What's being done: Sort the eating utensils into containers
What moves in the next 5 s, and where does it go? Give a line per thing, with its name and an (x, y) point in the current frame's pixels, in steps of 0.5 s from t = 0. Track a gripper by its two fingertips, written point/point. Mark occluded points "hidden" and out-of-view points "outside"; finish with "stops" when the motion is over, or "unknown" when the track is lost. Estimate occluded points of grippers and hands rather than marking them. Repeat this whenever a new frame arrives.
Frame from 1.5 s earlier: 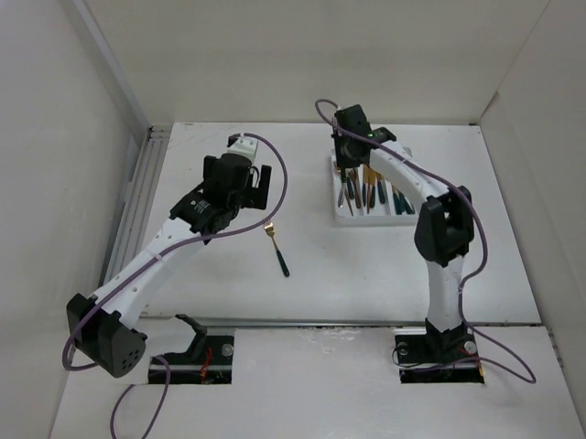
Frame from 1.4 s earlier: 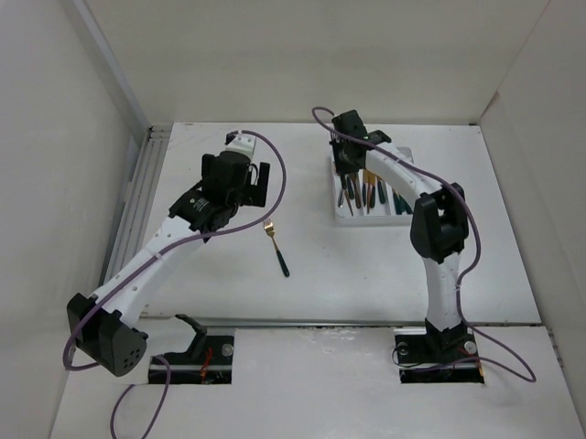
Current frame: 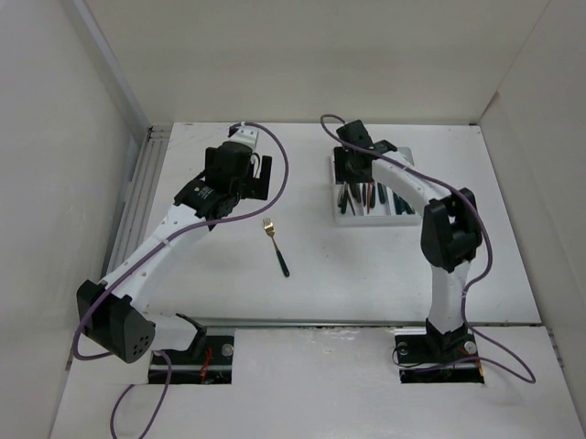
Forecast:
gold fork with dark green handle: (277, 248) (277, 248) (277, 248) (277, 246) (298, 205) (334, 164) (345, 183) (349, 189) stops
robot's left gripper: (225, 177)/(261, 183) (214, 176)/(252, 180) (183, 186)/(222, 181) (180, 195)/(219, 189) (183, 195)/(222, 192) (185, 197)/(223, 194) (186, 199)/(223, 196) (187, 198)/(224, 196) (182, 197)/(220, 193) (178, 204)/(216, 198) (176, 207)/(214, 200)
robot's right gripper: (341, 181)/(358, 180) (272, 219)/(290, 211) (270, 255)/(286, 248) (282, 261)/(282, 261) (293, 215)/(294, 215) (344, 168)/(345, 168) (348, 192)/(349, 192) (342, 191)/(362, 191) (457, 150)/(490, 166) (500, 194)/(529, 218) (498, 194)/(528, 220)

